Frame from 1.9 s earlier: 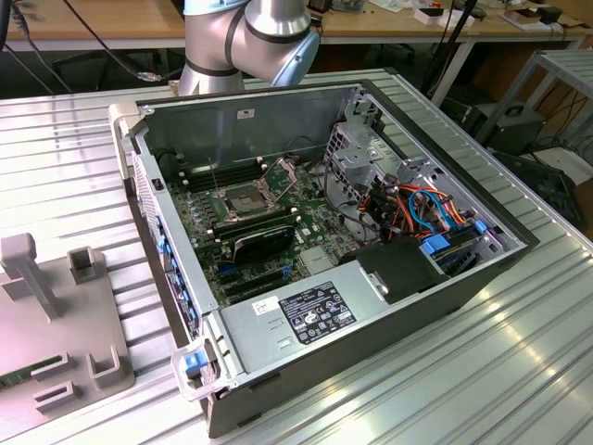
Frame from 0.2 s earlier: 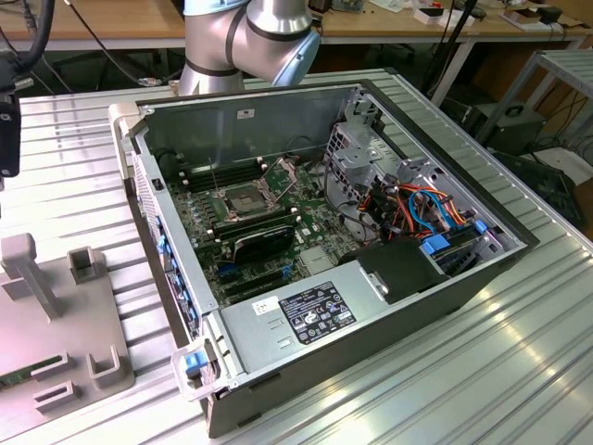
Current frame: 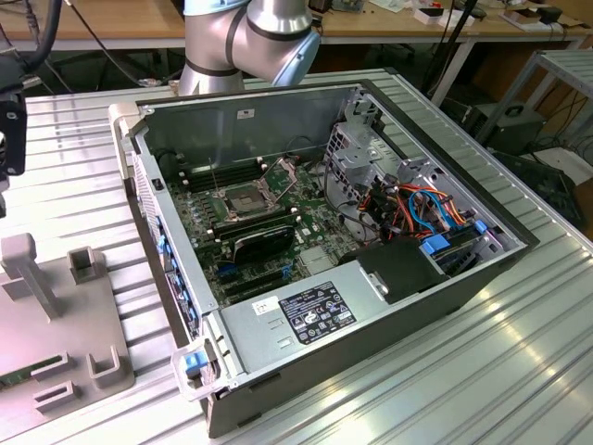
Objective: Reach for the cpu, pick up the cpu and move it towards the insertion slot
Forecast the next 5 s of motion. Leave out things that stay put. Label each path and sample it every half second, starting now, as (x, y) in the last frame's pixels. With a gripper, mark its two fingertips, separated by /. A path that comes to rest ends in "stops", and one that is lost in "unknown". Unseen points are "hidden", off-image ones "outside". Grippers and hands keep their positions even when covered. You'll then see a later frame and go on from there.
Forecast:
square silver CPU: hidden (0, 210) (16, 204) (36, 198) (58, 194) (75, 191) (88, 189) (109, 186) (122, 183) (130, 182) (138, 180)
gripper: (3, 219)/outside (28, 213)/outside (48, 209)/outside (72, 204)/(12, 216) (93, 200)/(35, 211) (109, 197)/(54, 207) (121, 195)/(67, 205) (137, 191)/(86, 201) (152, 188)/(103, 198) (161, 187)/(112, 196) (164, 186)/(115, 195)

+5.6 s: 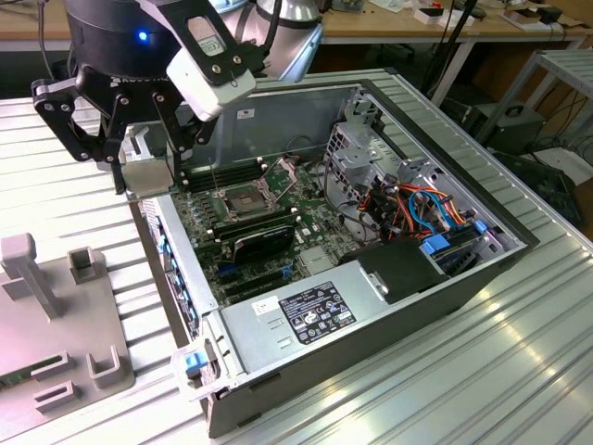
square silver CPU: (147, 178) (157, 170) (166, 161) (176, 153) (185, 144) (196, 136) (210, 128) (227, 120) (242, 113) (246, 111) (250, 108)
gripper: (178, 183)/(131, 192) (194, 179)/(149, 188) (201, 175)/(157, 183) (203, 163)/(160, 170) (202, 152)/(161, 158) (216, 143)/(177, 148) (228, 134)/(191, 139) (247, 127)/(213, 131) (259, 120)/(226, 124) (265, 117)/(234, 120) (270, 113)/(239, 116)

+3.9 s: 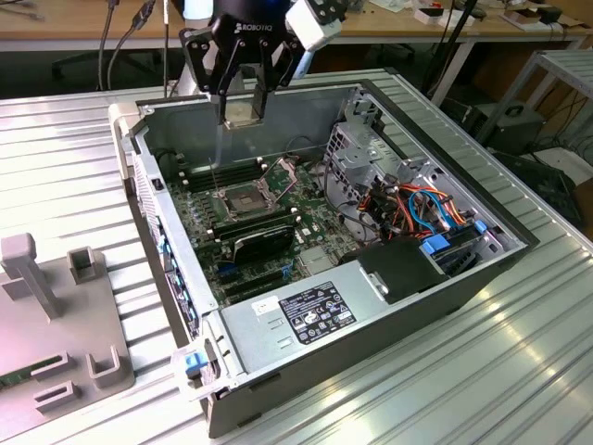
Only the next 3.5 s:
square silver CPU: (241, 114) (245, 111) (250, 108) (254, 105) (255, 104) stops
gripper: (257, 121)/(224, 125) (265, 117)/(233, 120) (270, 114)/(238, 117) (270, 113)/(239, 116) (270, 113)/(239, 116) (270, 113)/(239, 116) (269, 110)/(238, 113) (270, 108)/(240, 110)

